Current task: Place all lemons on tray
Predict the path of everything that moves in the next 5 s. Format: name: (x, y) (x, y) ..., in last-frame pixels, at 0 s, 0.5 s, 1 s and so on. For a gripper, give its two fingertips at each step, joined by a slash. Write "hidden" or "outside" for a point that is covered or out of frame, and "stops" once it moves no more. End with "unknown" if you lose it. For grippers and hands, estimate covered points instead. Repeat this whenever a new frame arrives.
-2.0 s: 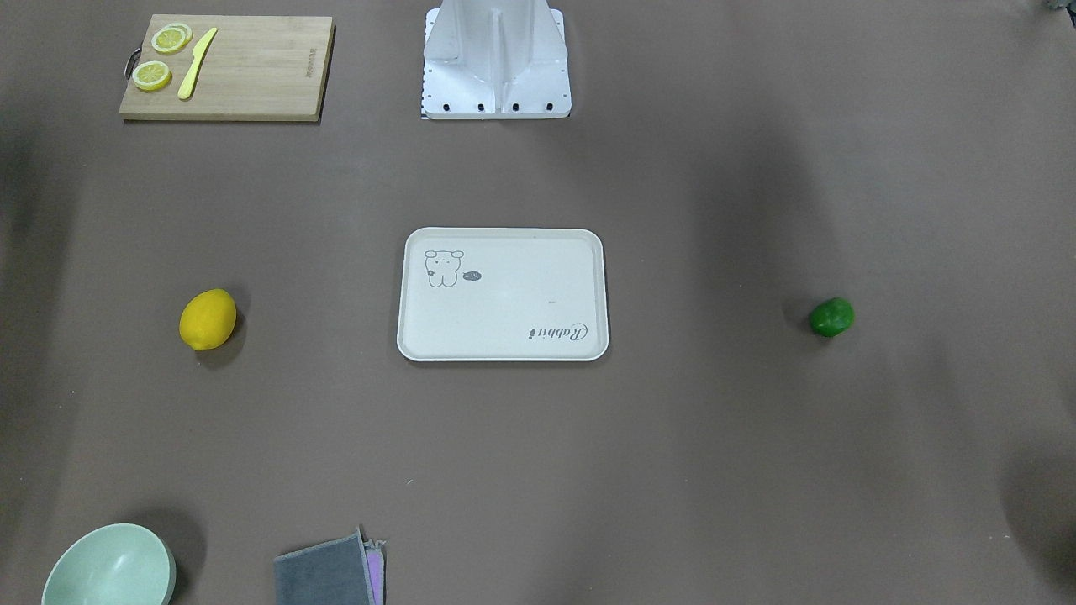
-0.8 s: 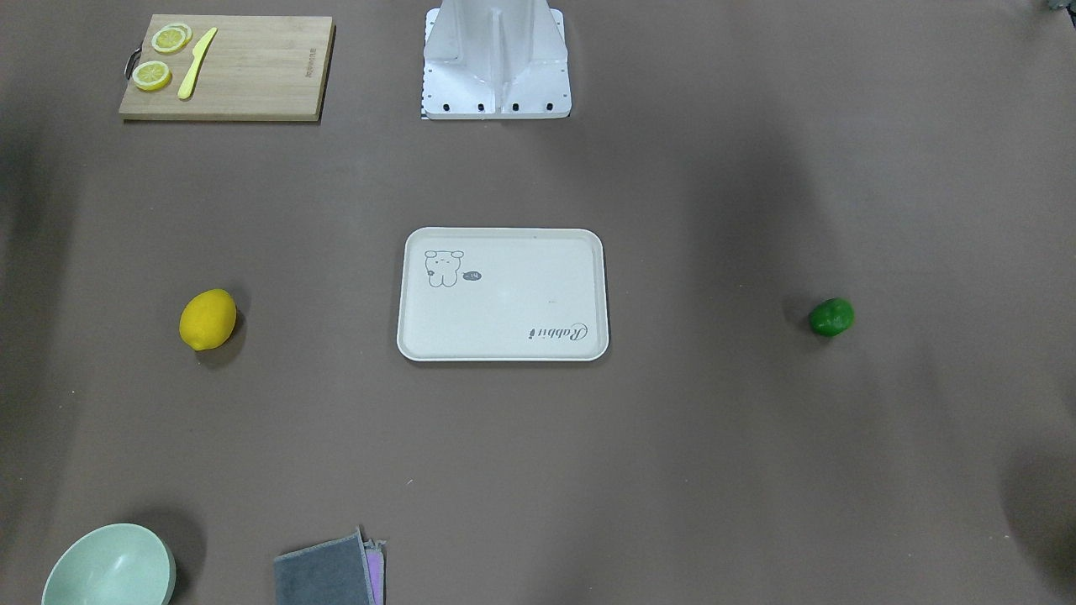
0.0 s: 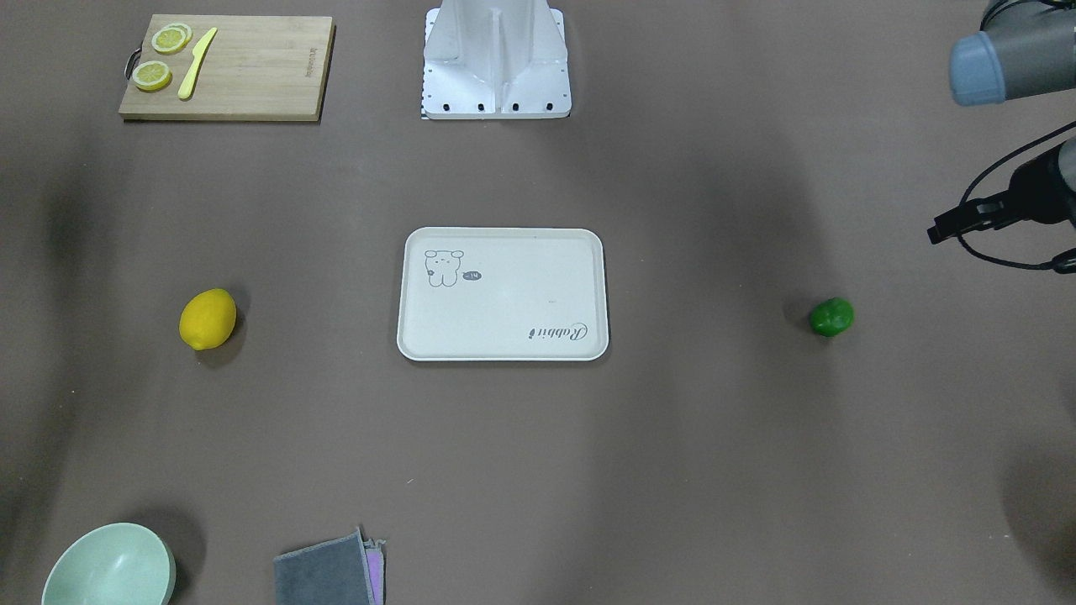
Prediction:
yellow lemon: (209, 319) (209, 319) (209, 319) (209, 319) (209, 319) (209, 319) (209, 319) (211, 317) (242, 304) (304, 279) (362, 258)
green lime: (831, 318) (831, 318) (831, 318) (831, 318) (831, 318) (831, 312) (836, 292) (850, 265) (830, 252) (773, 256) (723, 261)
robot's left gripper: (992, 225)/(934, 237) (915, 278)/(860, 291) (891, 320)/(836, 331) (874, 323)/(822, 333) (856, 318)/(809, 329) (842, 317)/(807, 325) (846, 289)/(809, 297) (869, 259)/(828, 268) (851, 242)/(806, 254) (785, 246)/(741, 259) (736, 250)/(693, 265)
robot's right gripper: outside (42, 291)/outside (132, 303)/(65, 308) (188, 313)/(125, 321) (217, 310)/(156, 319) (228, 311)/(168, 320) (235, 319)/(175, 329) (239, 322)/(187, 331) (244, 313)/(201, 322) (310, 277)/(268, 297) (391, 247)/(354, 278)

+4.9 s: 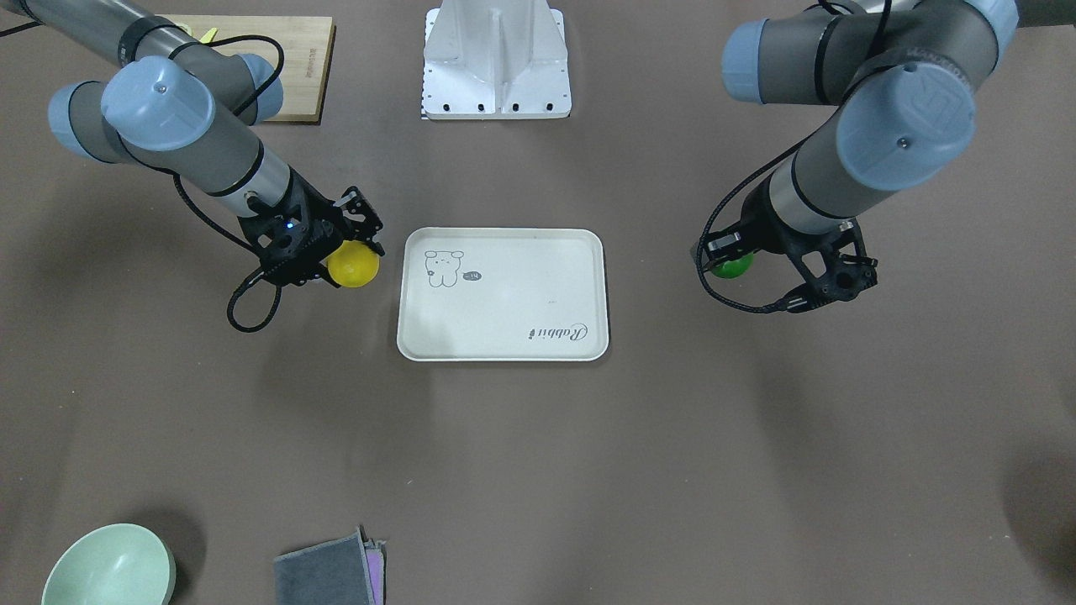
yellow lemon: (351, 261) (394, 251) (415, 248) (424, 250) (432, 252) (466, 260) (505, 269) (523, 275) stops
green lime: (730, 259) (704, 268) (676, 271) (647, 269) (617, 268) (588, 269) (558, 271) (547, 275) (549, 279) (552, 291) (555, 308)
robot's left gripper: (745, 249)/(702, 264) (716, 258)/(674, 275) (697, 261)/(655, 278) (662, 262)/(621, 280) (633, 258)/(594, 277) (596, 256)/(558, 275) (573, 260)/(536, 280) (560, 266)/(524, 285) (559, 266)/(523, 285) (578, 288)/(541, 310) (579, 285)/(526, 317)
robot's right gripper: (379, 252)/(341, 280) (420, 243)/(386, 275) (444, 233)/(413, 263) (448, 231)/(417, 261) (454, 244)/(421, 274) (460, 239)/(416, 278) (451, 244)/(404, 285) (426, 254)/(377, 296) (420, 257)/(370, 299) (404, 261)/(353, 305) (396, 263)/(344, 307)

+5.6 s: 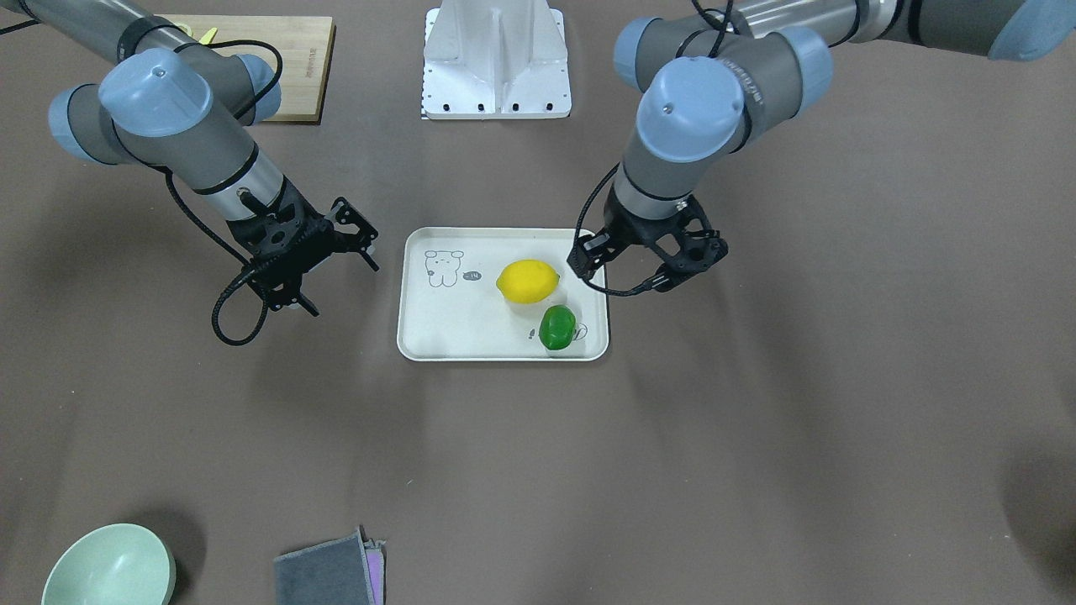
robot's left gripper: (636, 247)/(583, 277) (776, 243)/(717, 262) (919, 250)/(856, 260) (973, 225)/(912, 227) (1044, 176)/(984, 179) outside/(1068, 160) outside outside outside stops
robot's right gripper: (375, 268)/(321, 309) (296, 276)/(235, 307) (220, 262)/(149, 282) (93, 246)/(18, 257) (2, 223)/outside outside outside outside outside stops

